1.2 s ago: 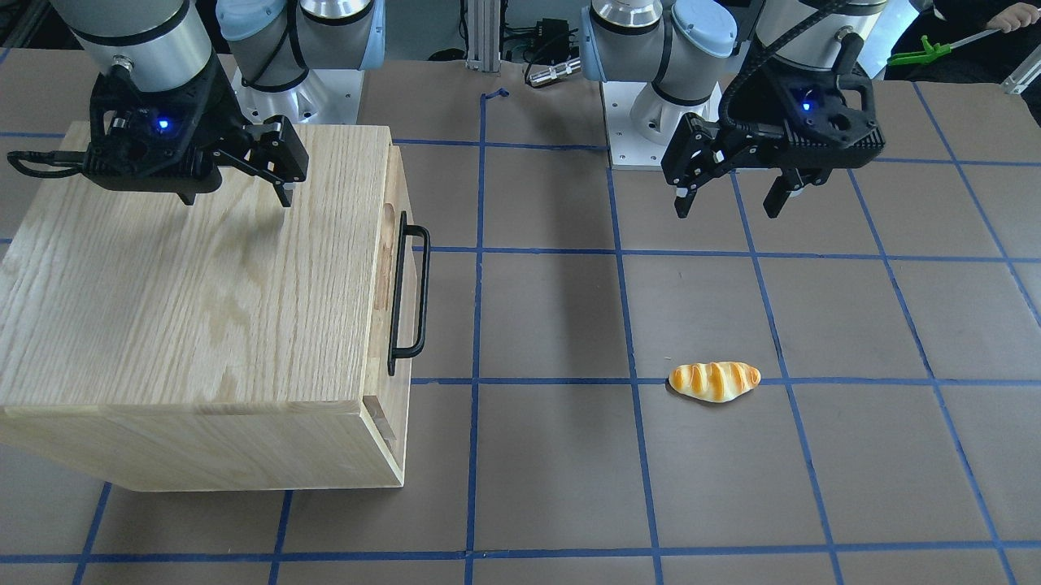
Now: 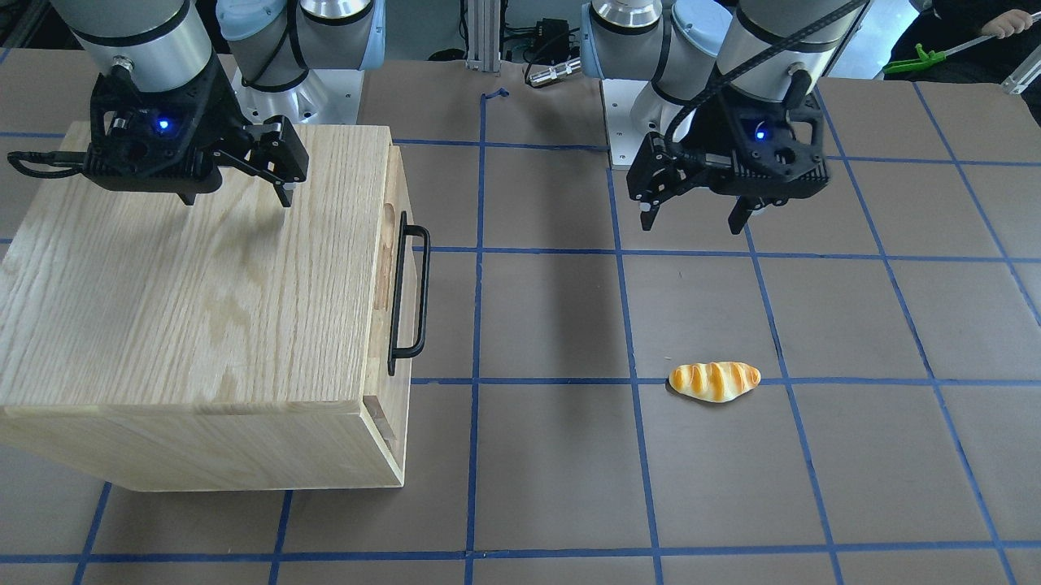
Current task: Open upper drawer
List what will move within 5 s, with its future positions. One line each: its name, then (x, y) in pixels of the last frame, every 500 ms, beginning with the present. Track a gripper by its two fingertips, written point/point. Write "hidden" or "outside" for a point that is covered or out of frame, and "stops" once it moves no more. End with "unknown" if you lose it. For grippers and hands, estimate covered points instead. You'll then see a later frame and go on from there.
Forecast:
wooden drawer with black handle: (276, 292) (276, 292) (276, 292) (288, 292) (301, 292) (336, 292) (412, 292) (480, 292) (492, 291) (504, 290) (514, 289)
green-tipped grabber stick: (943, 52) (942, 52) (940, 52) (943, 50) (947, 48) (957, 44) (978, 34) (996, 26) hidden hidden hidden
robot's left gripper: (726, 228)/(647, 226) (633, 260)/(557, 252) (523, 285)/(449, 273) (493, 306)/(419, 291) (497, 317)/(426, 302) (555, 327)/(483, 318) (643, 334)/(571, 335) (696, 328)/(626, 331) (736, 318)/(666, 321) (735, 302)/(665, 305) (716, 296)/(647, 296)

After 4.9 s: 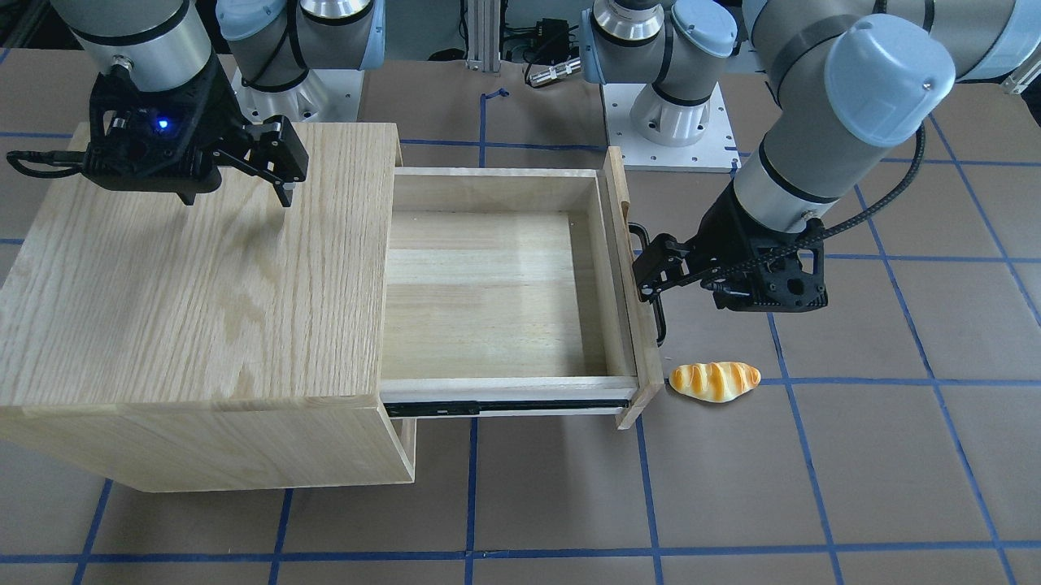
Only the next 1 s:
robot's left gripper: (715, 299)/(647, 299) (751, 236)/(674, 238) (775, 184)/(694, 188)

